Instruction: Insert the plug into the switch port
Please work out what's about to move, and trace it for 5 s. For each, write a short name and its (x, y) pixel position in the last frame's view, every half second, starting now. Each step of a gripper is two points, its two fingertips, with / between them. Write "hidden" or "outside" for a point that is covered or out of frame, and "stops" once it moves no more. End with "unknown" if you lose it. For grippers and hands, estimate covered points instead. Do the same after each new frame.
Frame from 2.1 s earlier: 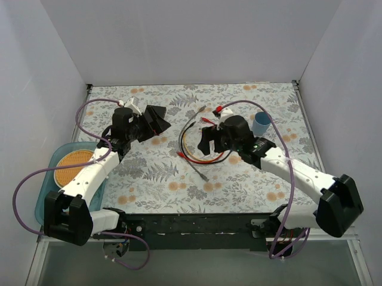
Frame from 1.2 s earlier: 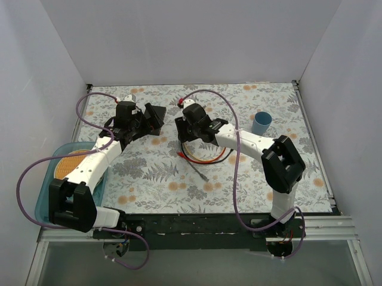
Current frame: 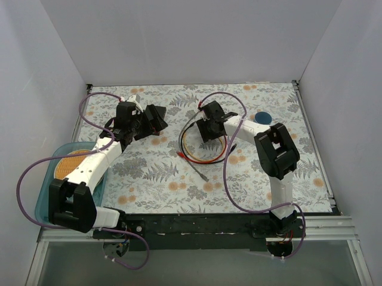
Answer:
yellow network cable: (204, 143) (201, 142) (195, 141) (209, 118) (218, 92) (208, 145) (195, 155) (191, 156) (191, 154) (187, 153) (190, 151)
black network cable: (205, 145) (204, 146) (202, 147) (203, 146) (219, 149) stops
robot's left gripper: (149, 132)/(166, 124) (152, 132)/(168, 125) (152, 132)/(169, 125) (151, 130)/(168, 123) (155, 129)/(171, 122) (171, 131)/(181, 125) (184, 131)/(193, 127) (190, 130)/(196, 128) (192, 129)/(193, 128) (186, 127)/(188, 127) (187, 126)/(188, 127)
robot's right gripper: (204, 140)/(215, 136) (203, 134)/(213, 129) (206, 130)/(206, 130) (221, 88)/(221, 88) (236, 72)/(236, 72) (207, 129)/(207, 129) (197, 136)/(197, 136) (193, 137)/(193, 137) (194, 134)/(194, 134) (193, 135)/(205, 122) (190, 137)/(192, 125)

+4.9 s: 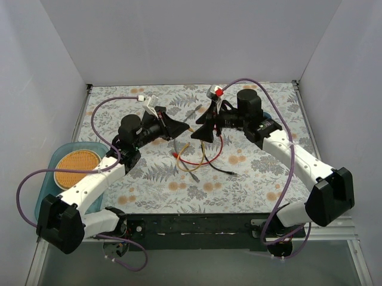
yellow network cable: (190, 151) (191, 152) (191, 151) (191, 150) (200, 141) (207, 141) (204, 136) (208, 129) (205, 135) (205, 138) (205, 142)
black network switch: (153, 120) (153, 120) (153, 120) (153, 120) (153, 120) (153, 120) (153, 120) (153, 120) (152, 122) (155, 134) (158, 146)
robot's left gripper: (187, 125)/(188, 125) (184, 124)/(185, 125) (184, 125)/(185, 126) (183, 124)/(186, 126) (164, 115)/(179, 118) (161, 116)/(178, 115) (161, 119)/(180, 113) (155, 96)/(173, 91) (151, 105)/(168, 102) (148, 117)/(165, 114) (159, 128)/(176, 125)
robot's right gripper: (191, 135)/(195, 123) (188, 134)/(188, 129) (187, 133)/(187, 129) (187, 131)/(187, 131) (197, 122)/(197, 122) (203, 126)/(203, 126) (197, 120)/(197, 120) (201, 114)/(201, 114) (203, 122)/(203, 122) (202, 127)/(202, 127) (199, 130)/(199, 130)

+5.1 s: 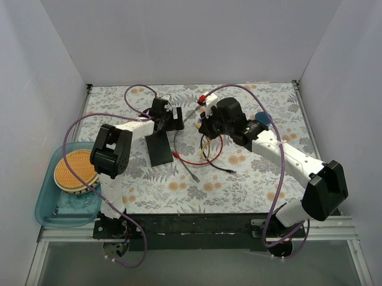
yellow network cable: (205, 142) (204, 146) (201, 158) (199, 162) (198, 160) (197, 159) (195, 161) (195, 163) (198, 163) (200, 161) (201, 160)
black network switch: (159, 148) (160, 152) (160, 152) (161, 152) (161, 152) (160, 152) (159, 153) (159, 153) (161, 154) (165, 154) (166, 154)
robot's left gripper: (166, 129)/(183, 127) (168, 129)/(186, 126) (147, 125)/(166, 118) (145, 150)/(163, 142) (146, 152)/(164, 144) (147, 150)/(165, 144) (149, 150)/(167, 144) (148, 150)/(166, 144) (153, 149)/(170, 145) (156, 148)/(174, 145) (157, 148)/(174, 145)
robot's right gripper: (200, 130)/(200, 130) (203, 132)/(203, 132) (195, 147)/(195, 147) (185, 170)/(185, 170) (185, 169)/(185, 169) (181, 166)/(181, 166) (174, 176)/(174, 176) (181, 173)/(181, 173) (186, 168)/(186, 168) (185, 167)/(185, 167) (183, 165)/(183, 165)

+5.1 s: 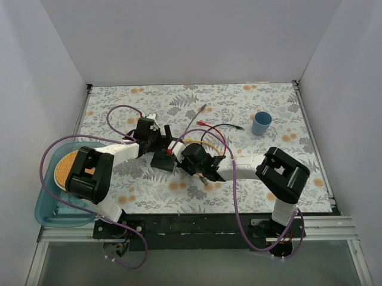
robot's left gripper: (157, 148)/(174, 145) (158, 147)/(175, 144) (154, 148)/(171, 143) (154, 151)/(171, 145) (158, 150)/(175, 146) (160, 149)/(176, 145) (159, 151)/(175, 146) (158, 151)/(174, 145) (159, 152)/(175, 145) (159, 152)/(174, 145) (156, 155)/(172, 148)
robot's right gripper: (183, 165)/(183, 165) (183, 168)/(183, 168) (182, 167)/(182, 167) (182, 167)/(182, 167) (182, 167)/(182, 167) (182, 167)/(182, 167) (182, 168)/(182, 168) (181, 170)/(181, 170) (182, 169)/(182, 169) (182, 169)/(182, 169) (187, 172)/(187, 172)

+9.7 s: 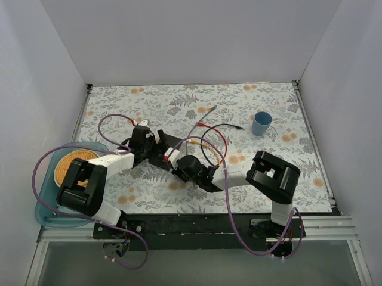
black network switch: (165, 152) (168, 154) (168, 154) (168, 154) (167, 153) (164, 152) (163, 152) (162, 154) (163, 160) stops
robot's left gripper: (153, 154)/(170, 149) (156, 154)/(173, 149) (156, 153)/(173, 150) (157, 153)/(172, 151) (157, 153)/(170, 151) (154, 153)/(167, 151) (153, 154)/(166, 152) (151, 157)/(168, 153) (153, 165)/(171, 160) (149, 165)/(168, 159) (148, 164)/(167, 159)
robot's right gripper: (177, 169)/(177, 169) (176, 171)/(176, 171) (177, 170)/(177, 170) (177, 170)/(177, 170) (176, 169)/(176, 169) (174, 166)/(174, 166) (173, 166)/(173, 166) (173, 168)/(173, 168) (173, 175)/(180, 163) (181, 159)/(190, 148) (185, 168)/(190, 159)

